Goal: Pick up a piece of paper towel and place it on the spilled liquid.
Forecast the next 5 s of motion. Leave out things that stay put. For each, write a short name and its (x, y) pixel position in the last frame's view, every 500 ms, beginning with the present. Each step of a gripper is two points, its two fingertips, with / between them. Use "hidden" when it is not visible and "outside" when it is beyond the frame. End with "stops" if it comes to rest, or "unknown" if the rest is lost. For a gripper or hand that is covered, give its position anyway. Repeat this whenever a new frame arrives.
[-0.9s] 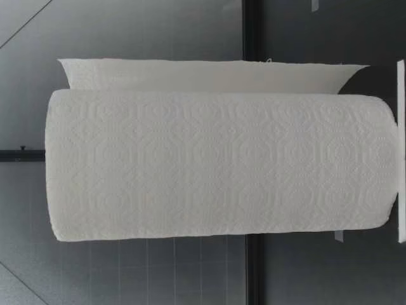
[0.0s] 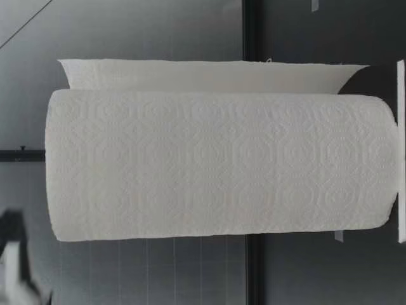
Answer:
white paper towel sheet: (208, 84) (208, 84) (208, 84) (208, 84) (208, 83) (208, 80) (208, 74) (210, 68) (243, 41) (306, 20) (336, 10)
left gripper: (9, 210)/(20, 212) (30, 194)/(39, 196) (51, 177)/(58, 181) (51, 176)/(58, 180) (51, 175)/(58, 179) (51, 175)/(58, 179) (51, 176)/(58, 180) (51, 177)/(58, 180) (51, 179)/(58, 182) (51, 178)/(58, 182) (42, 195)/(48, 200)
right gripper: outside outside outside outside (150, 83)/(161, 80) (151, 94)/(161, 92) (160, 86)/(169, 84) (167, 78)/(177, 76) (204, 17)/(212, 15) outside outside

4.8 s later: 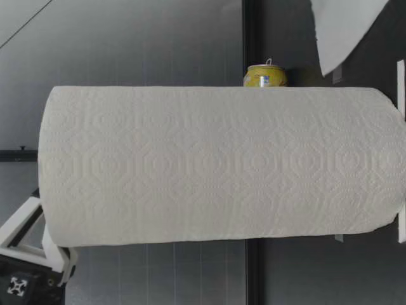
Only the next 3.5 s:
white paper towel sheet: (348, 10) (318, 10) (288, 10) (275, 17) (266, 26) (264, 30) (273, 24) (282, 18)
left gripper: (51, 178)/(58, 182) (28, 221)/(32, 226) (5, 265)/(5, 271) (0, 274)/(0, 281) (0, 275)/(0, 282) (0, 276)/(0, 283) outside outside
right gripper: outside outside outside outside outside (248, 23)/(253, 18) (231, 17)/(236, 11) (213, 10)/(219, 4)

